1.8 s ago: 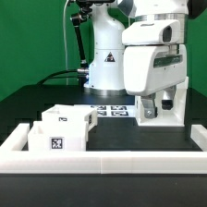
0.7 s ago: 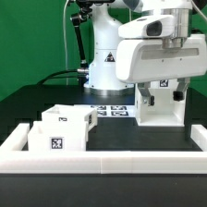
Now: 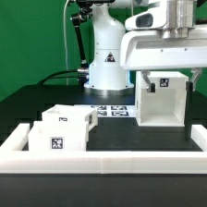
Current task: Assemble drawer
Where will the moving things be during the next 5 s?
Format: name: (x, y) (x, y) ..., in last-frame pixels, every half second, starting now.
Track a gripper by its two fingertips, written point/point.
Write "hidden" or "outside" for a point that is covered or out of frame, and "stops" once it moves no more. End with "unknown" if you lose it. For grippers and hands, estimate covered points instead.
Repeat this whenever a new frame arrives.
white drawer housing: (161, 99) (161, 99) (161, 99) (161, 99) (161, 99) (161, 99) (160, 100) (159, 102) (158, 103) (157, 107) (156, 111)
gripper: (154, 93)/(186, 91) (169, 74)/(199, 73) (170, 74)/(200, 73) (171, 68)/(200, 67) (169, 78)/(196, 77) (173, 81)/(189, 81) (180, 81)/(181, 81) (180, 81)/(181, 81) (181, 85)/(182, 85) (182, 91)/(183, 91) (181, 92)/(183, 92)

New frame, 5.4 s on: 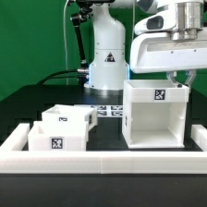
white drawer housing: (156, 114) (157, 120) (155, 122) (158, 121) (161, 119) (165, 118) (169, 118) (176, 119) (179, 120) (181, 121) (184, 122)
gripper: (181, 93)/(183, 93) (184, 99)/(186, 98) (183, 99)/(185, 99) (188, 100)/(190, 100) (187, 96)/(190, 96) (180, 95)/(183, 95) (178, 96)/(180, 95) (178, 97)/(179, 96) (183, 101)/(184, 100) (184, 103)/(189, 101) (182, 97)/(198, 90)

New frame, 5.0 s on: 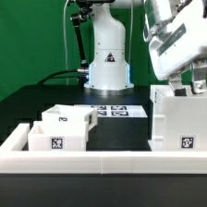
gripper: (182, 97)/(198, 90) (174, 77)/(199, 68) (168, 79)/(202, 72) (158, 79)/(197, 75) (122, 85)/(158, 82) (97, 90)/(132, 88) (83, 97)/(118, 95) (69, 117)/(102, 115) (68, 118)/(101, 116) (68, 128)/(101, 127) (67, 138)/(99, 137)

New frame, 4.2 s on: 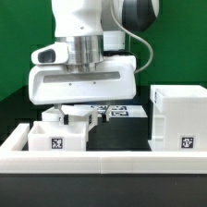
white drawer with knob: (58, 138) (58, 138) (58, 138) (58, 138) (64, 136) (69, 133) (72, 132) (83, 131) (97, 131) (106, 133) (115, 136)
gripper: (68, 124)/(101, 122) (68, 134)/(100, 132) (67, 140)/(99, 138) (83, 139)/(94, 139) (87, 139)/(90, 139) (93, 134)/(96, 134) (90, 129)/(93, 129) (98, 126)/(101, 126) (96, 127)/(98, 126) (97, 128)/(97, 127) (103, 132)/(103, 131)

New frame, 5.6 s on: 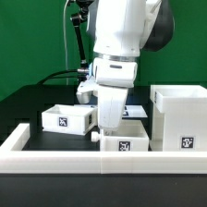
white drawer with knob: (123, 140) (124, 141) (129, 141) (134, 141) (138, 141) (143, 141) (150, 141) (147, 142) stops
gripper: (106, 135)/(106, 134) (107, 136)/(107, 134) (114, 136)/(114, 134) (116, 136)/(116, 135) (119, 137)/(119, 136) (123, 137)/(123, 136) (129, 138)/(129, 137) (127, 138)/(126, 132) (126, 126)/(126, 115) (105, 124)/(106, 112) (99, 133)/(100, 120)

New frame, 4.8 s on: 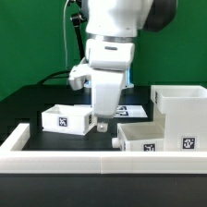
white drawer with knob: (146, 142) (146, 142) (146, 142) (147, 142) (149, 142) (153, 142) (162, 142) (165, 142) (173, 142) (178, 142) (178, 142)
gripper: (102, 128)/(102, 115) (98, 137)/(100, 124) (108, 141)/(109, 127) (112, 144)/(115, 129) (116, 146)/(117, 131) (121, 150)/(120, 134) (135, 151)/(130, 134) (138, 153)/(131, 136) (154, 151)/(146, 134) (123, 144)/(121, 129) (100, 116)/(103, 106)

